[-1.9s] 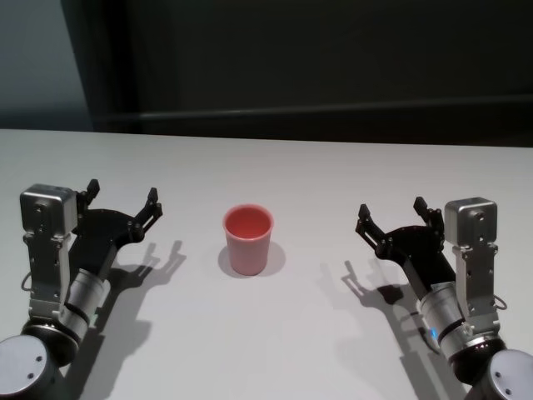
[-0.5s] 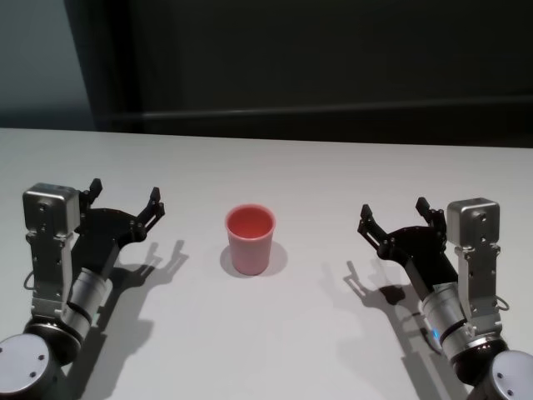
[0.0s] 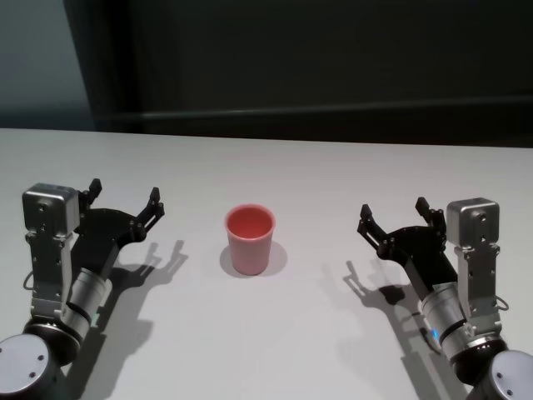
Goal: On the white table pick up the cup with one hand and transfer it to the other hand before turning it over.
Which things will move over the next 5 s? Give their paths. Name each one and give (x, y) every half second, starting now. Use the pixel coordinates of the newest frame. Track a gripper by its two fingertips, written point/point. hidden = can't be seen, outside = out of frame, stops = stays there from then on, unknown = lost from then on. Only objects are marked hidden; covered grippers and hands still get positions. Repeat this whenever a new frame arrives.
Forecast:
robot's left gripper: (98, 183)/(152, 191) (98, 183)/(152, 191) (98, 183)/(152, 191) (98, 183)/(152, 191) (98, 183)/(152, 191) (98, 183)/(152, 191) (101, 177)/(155, 188) (105, 154)/(158, 175) (108, 122)/(158, 159) (137, 106)/(175, 157) (178, 118)/(200, 177)

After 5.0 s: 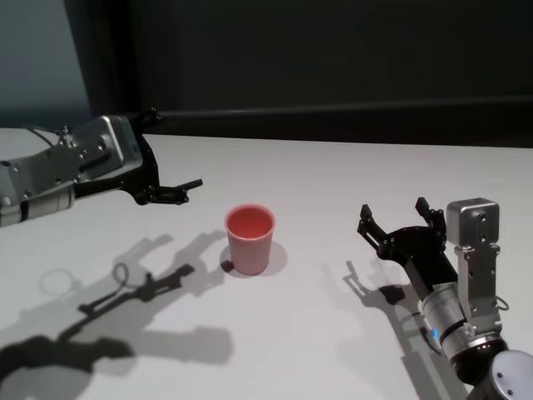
robot's left gripper: (178, 118)/(200, 177) (209, 140)/(214, 200) (224, 158)/(218, 218) (229, 176)/(214, 233) (234, 191)/(213, 243) (244, 201)/(219, 250) (252, 210)/(223, 257) (257, 219)/(224, 263) (258, 227)/(223, 268) stops

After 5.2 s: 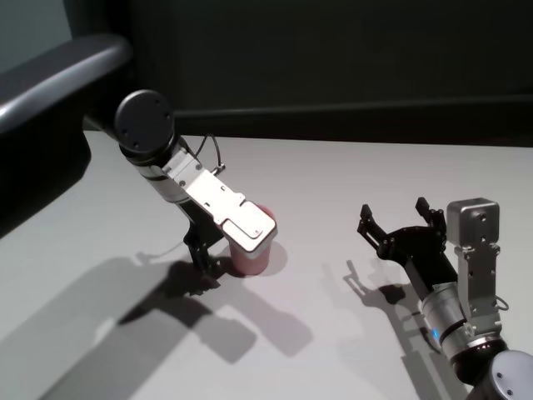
pink plastic cup: (249, 238) (249, 238) (249, 238) (249, 238) (249, 238) (246, 230) (248, 227) (256, 216) (263, 193) (268, 161) (278, 123)
robot's left gripper: (257, 229)/(222, 268) (256, 229)/(221, 268) (256, 229)/(222, 267) (252, 234)/(227, 263) (246, 240)/(233, 256) (240, 244)/(236, 249) (242, 244)/(240, 247) (254, 234)/(252, 237) (262, 213)/(261, 217) (272, 178)/(273, 182) (287, 139)/(288, 142)

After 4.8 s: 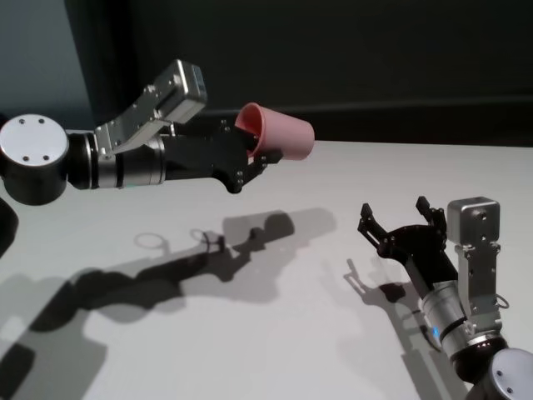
pink plastic cup: (274, 133) (290, 105) (315, 103) (333, 109) (341, 115) (337, 113) (329, 110) stops
robot's left gripper: (282, 149)/(283, 153) (299, 122)/(301, 125) (324, 118)/(325, 122) (340, 126)/(342, 129) (345, 131)/(346, 134) (341, 128)/(342, 131) (335, 125)/(336, 128) (332, 127)/(333, 130) stops

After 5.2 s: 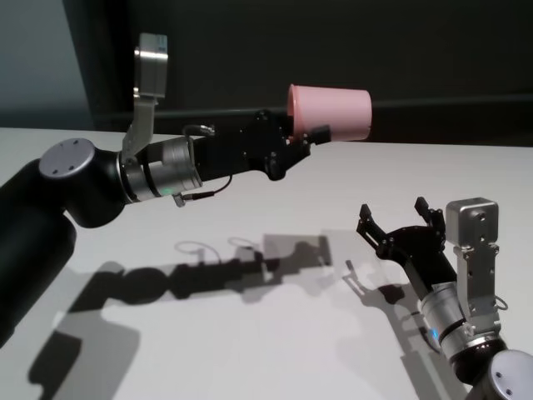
robot's right gripper: (366, 205)/(418, 200) (379, 201)/(430, 202) (407, 191)/(452, 200) (419, 174)/(455, 190) (428, 158)/(452, 182) (438, 149)/(451, 177) (439, 140)/(442, 171) (433, 127)/(429, 158) (420, 112)/(412, 144) (406, 103)/(394, 135) (390, 98)/(376, 129)

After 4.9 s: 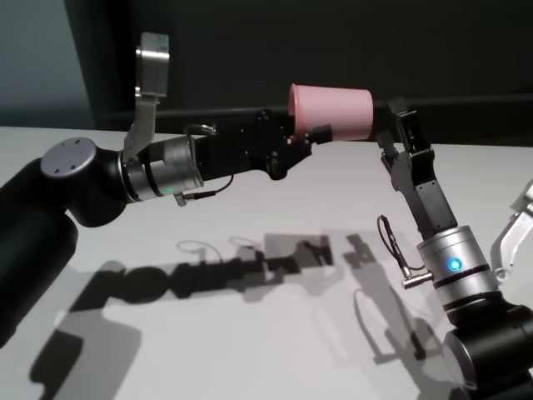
robot's right gripper: (393, 99)/(380, 130) (381, 95)/(365, 126) (371, 92)/(355, 124) (362, 87)/(346, 119) (357, 84)/(341, 117) (357, 85)/(341, 118) (357, 86)/(342, 117) (356, 87)/(343, 114) stops

